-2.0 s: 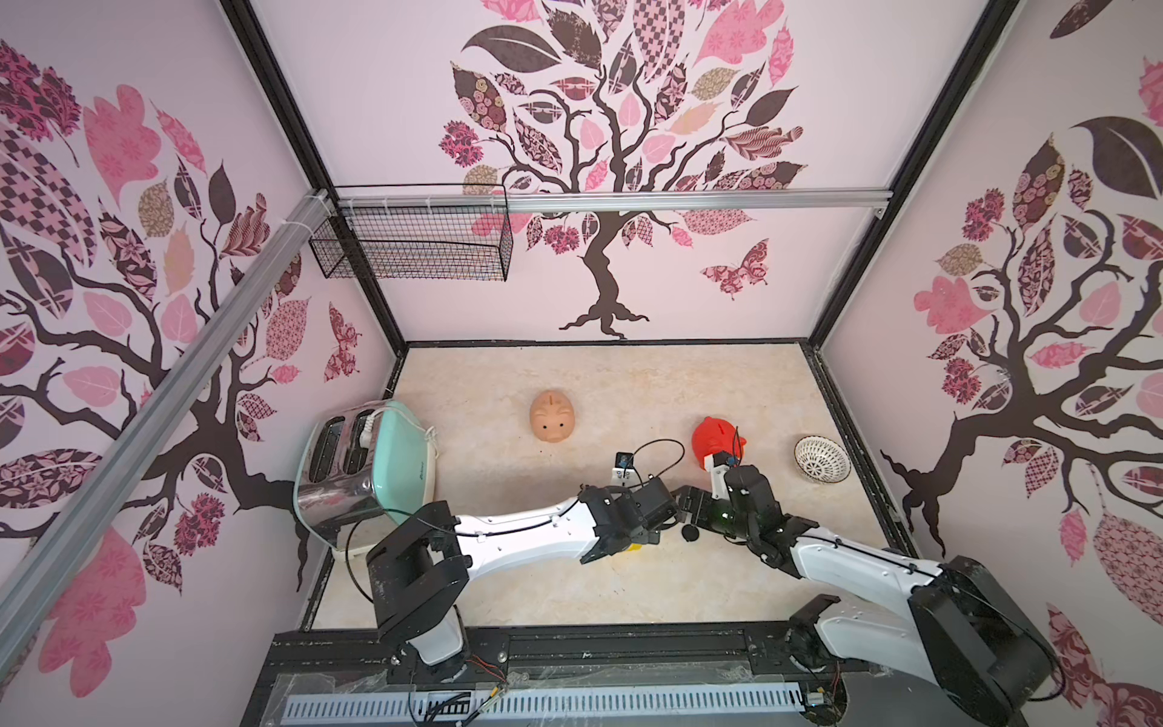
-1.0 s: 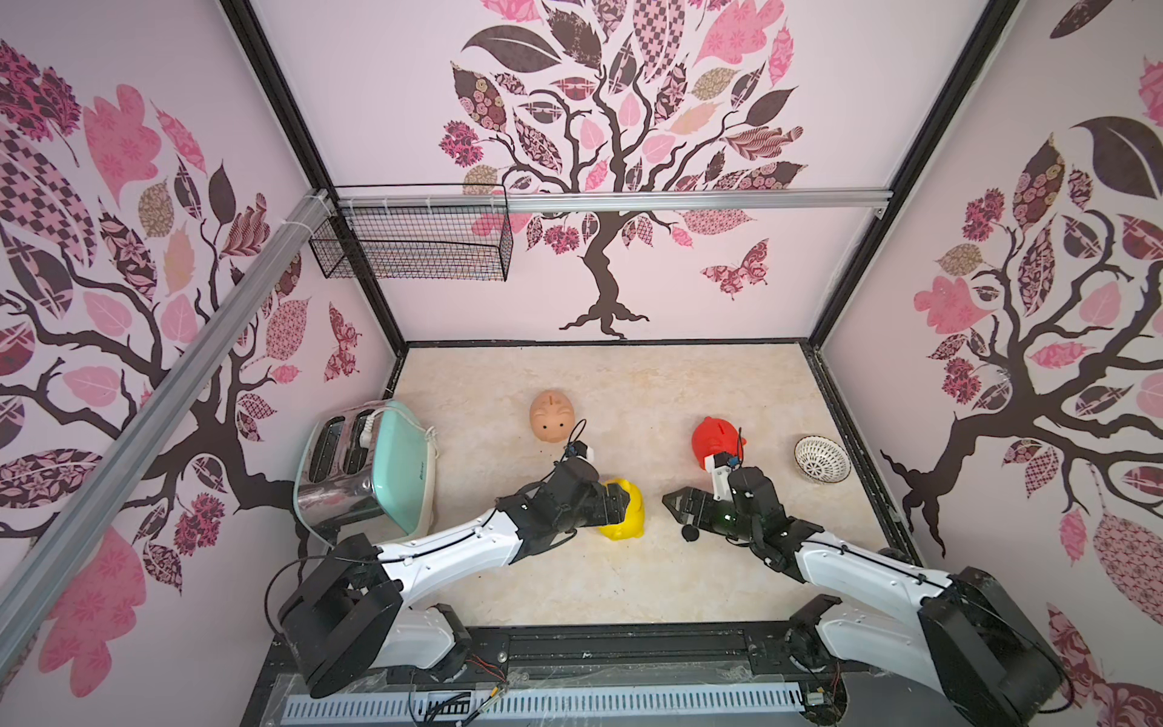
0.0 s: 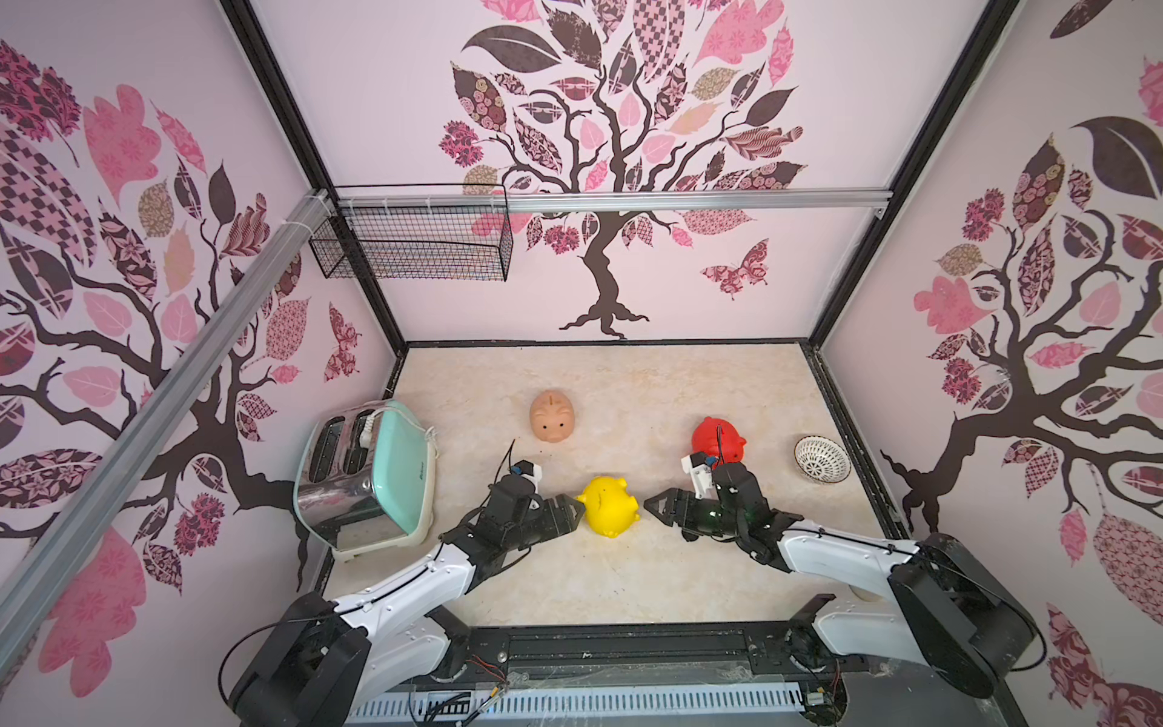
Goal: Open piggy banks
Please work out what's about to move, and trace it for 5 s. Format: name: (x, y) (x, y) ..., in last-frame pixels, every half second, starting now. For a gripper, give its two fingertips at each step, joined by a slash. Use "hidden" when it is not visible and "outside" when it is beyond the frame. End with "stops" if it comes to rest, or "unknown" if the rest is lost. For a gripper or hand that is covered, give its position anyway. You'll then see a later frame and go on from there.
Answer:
yellow piggy bank: (609, 505) (609, 505) (609, 505) (608, 503) (608, 498) (605, 493) (600, 490) stops
robot's left gripper: (556, 518)/(585, 508) (563, 500)/(594, 491) (565, 490)/(599, 484) (555, 490)/(588, 481) (544, 486)/(578, 477) (576, 496)/(609, 492) (527, 480)/(567, 470) (557, 465)/(596, 462) (562, 463)/(602, 463) (549, 455)/(591, 454) (564, 463)/(603, 465)
robot's right gripper: (644, 505)/(663, 512) (637, 509)/(654, 516) (637, 520)/(655, 522) (621, 544)/(650, 539) (642, 499)/(672, 505) (631, 498)/(658, 502) (636, 505)/(666, 505) (620, 513)/(648, 508) (627, 496)/(655, 497) (629, 480)/(656, 485) (628, 480)/(654, 485)

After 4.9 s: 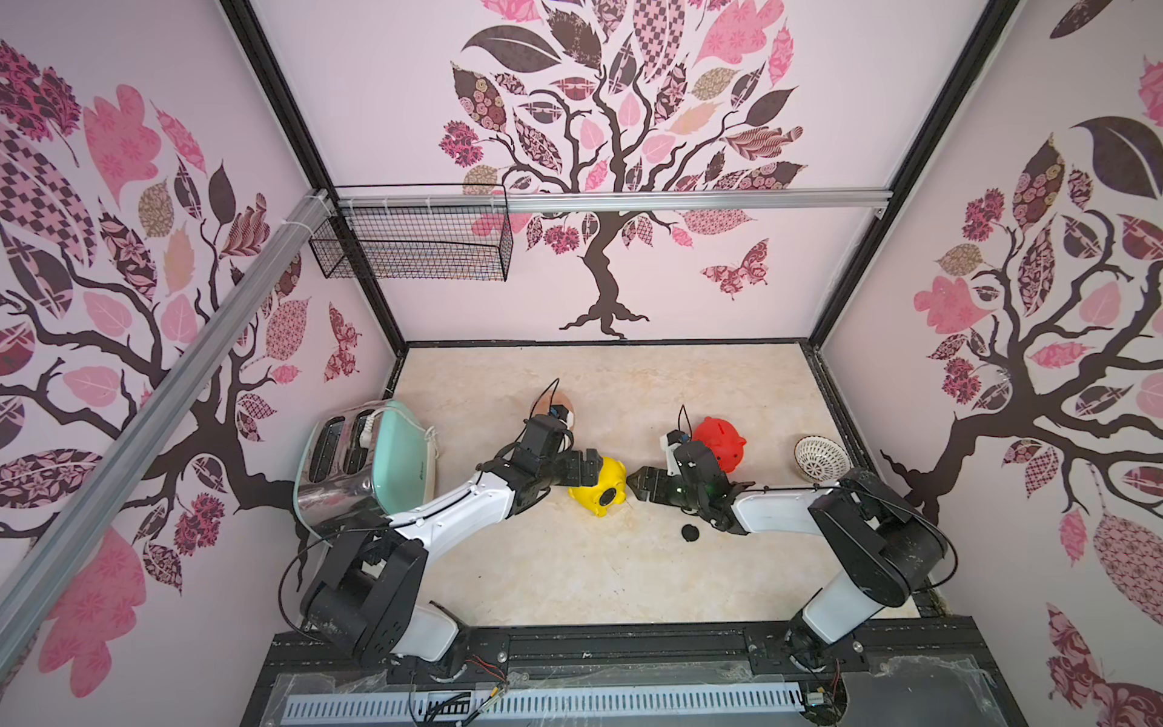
robot's right gripper: (627, 480)/(654, 485) (639, 480)/(665, 486) (632, 503)/(643, 512) (622, 494)/(627, 500) (618, 497)/(621, 503) (615, 497)/(617, 504) stops

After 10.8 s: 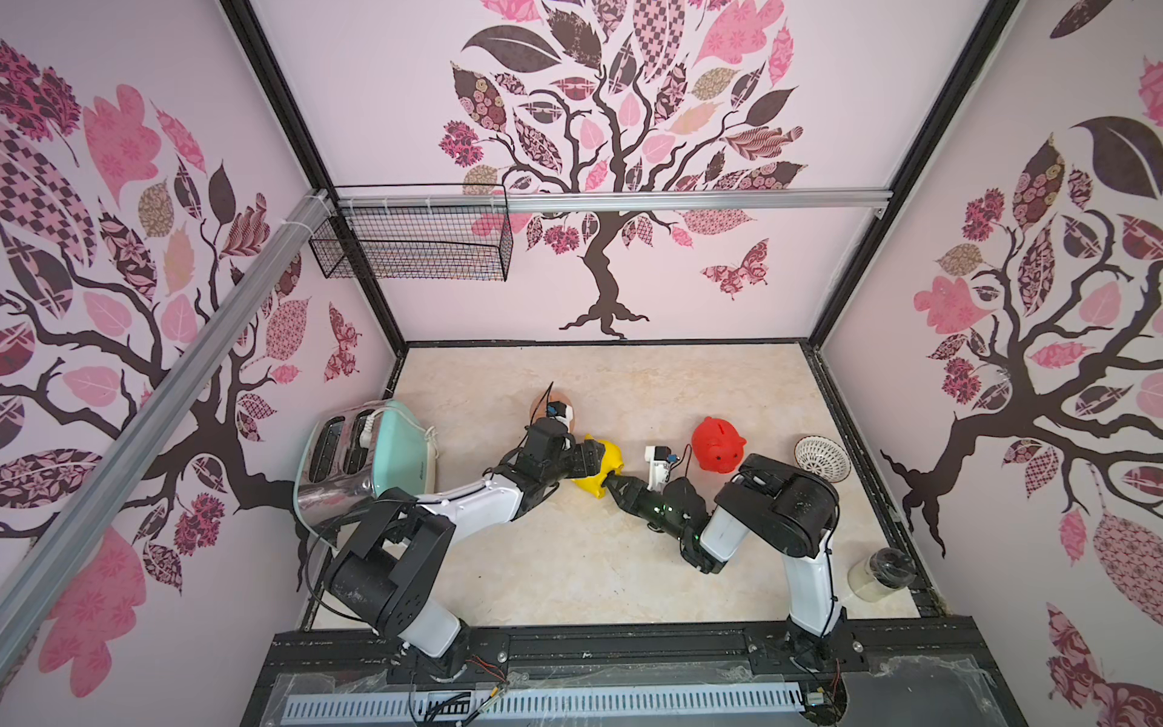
robot's right gripper: (605, 478)/(607, 479) (605, 479)/(606, 479) (609, 481)/(610, 480) (613, 495)/(615, 494) (629, 496)/(631, 495) (622, 491)/(625, 491) (618, 477)/(622, 478) (614, 475)/(618, 476) stops

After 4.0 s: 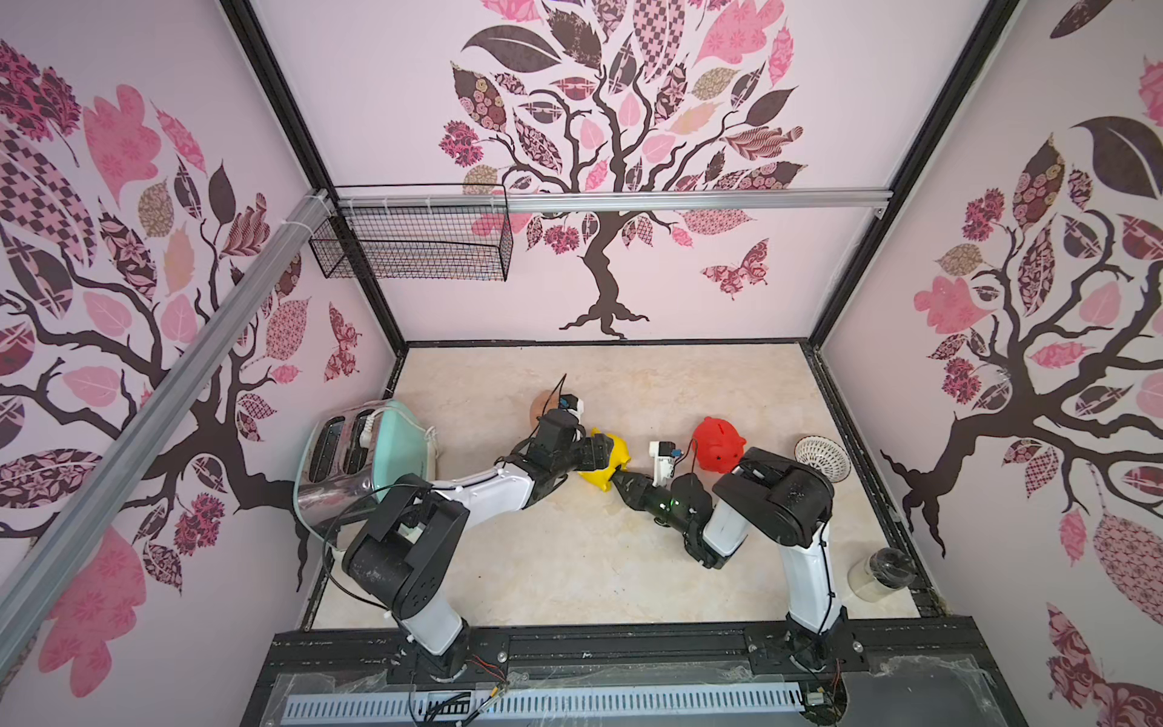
robot's right gripper: (610, 473)/(613, 474) (614, 470)/(619, 472) (614, 471)/(615, 471) (613, 471)/(613, 471) (613, 469)/(614, 469) (621, 484)/(622, 484) (638, 477)/(639, 477) (631, 459)/(648, 460) (629, 464)/(646, 468) (622, 459)/(637, 462) (623, 459)/(633, 462)

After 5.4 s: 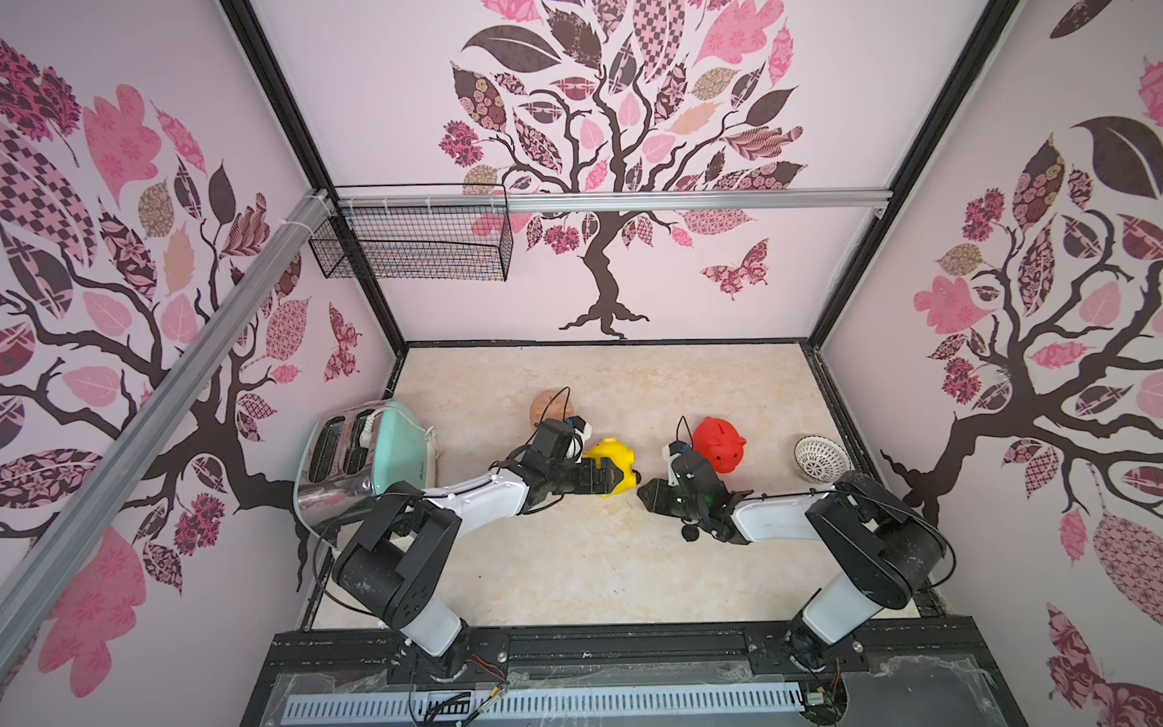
yellow piggy bank: (611, 465) (609, 440) (604, 438) (601, 436) (598, 437) (593, 437) (585, 435) (598, 425) (611, 422) stops
robot's left gripper: (588, 477)/(622, 476) (581, 475)/(618, 471) (567, 445)/(604, 438) (520, 452)/(556, 438) (521, 449)/(557, 436) (522, 451)/(558, 437) (524, 458)/(559, 444) (534, 457)/(566, 445) (547, 444)/(579, 433) (559, 434)/(591, 423) (560, 435)/(593, 424)
robot's right gripper: (638, 491)/(648, 493) (654, 469)/(666, 471) (635, 433)/(659, 432) (600, 439)/(634, 418) (586, 443)/(622, 422) (581, 444)/(617, 425) (572, 448)/(605, 431) (589, 433)/(613, 434) (601, 432)/(621, 437) (605, 439)/(618, 446) (621, 403)/(640, 406)

